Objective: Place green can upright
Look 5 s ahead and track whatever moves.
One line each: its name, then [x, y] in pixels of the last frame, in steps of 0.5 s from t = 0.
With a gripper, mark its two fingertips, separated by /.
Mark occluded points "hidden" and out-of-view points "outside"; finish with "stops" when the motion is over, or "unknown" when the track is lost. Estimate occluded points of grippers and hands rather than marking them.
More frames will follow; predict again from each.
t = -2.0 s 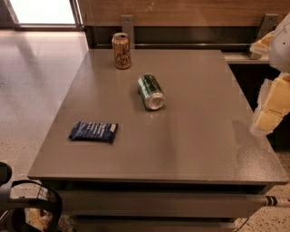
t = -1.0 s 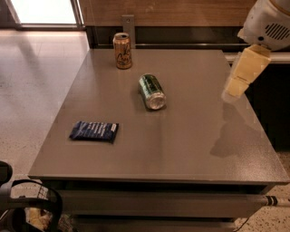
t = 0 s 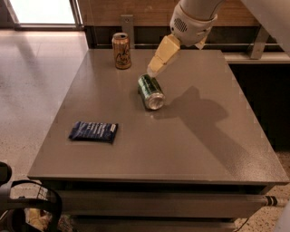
green can: [151, 92] [151, 92] [151, 92] [151, 92] [151, 92] [151, 92] [151, 92] [151, 91] [150, 91] [150, 89] [156, 78]
robot gripper: [151, 74]/[200, 48] [148, 75]/[200, 50] [140, 75]/[198, 56] [132, 77]/[193, 64] [126, 80]/[186, 72] [130, 87]/[179, 81] [133, 93]/[173, 89] [141, 95]/[165, 91] [140, 95]/[164, 91] [140, 93]/[163, 89] [147, 84]/[165, 77]

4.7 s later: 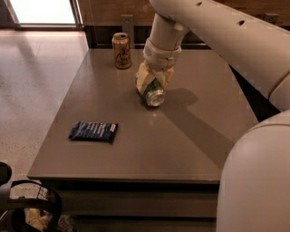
green can: [150, 88] [159, 73] [164, 61] [163, 52] [158, 49] [153, 52] [151, 55] [149, 62] [143, 73] [140, 79] [142, 80]
robot gripper: [140, 92]/[162, 88] [150, 80]/[167, 72] [155, 69]/[167, 59] [156, 62]/[165, 49] [153, 60]/[160, 45] [150, 64]/[157, 46] [148, 67]/[155, 48] [145, 73]/[152, 55] [139, 83]/[147, 66] [135, 88]/[143, 72] [135, 90]/[145, 74]

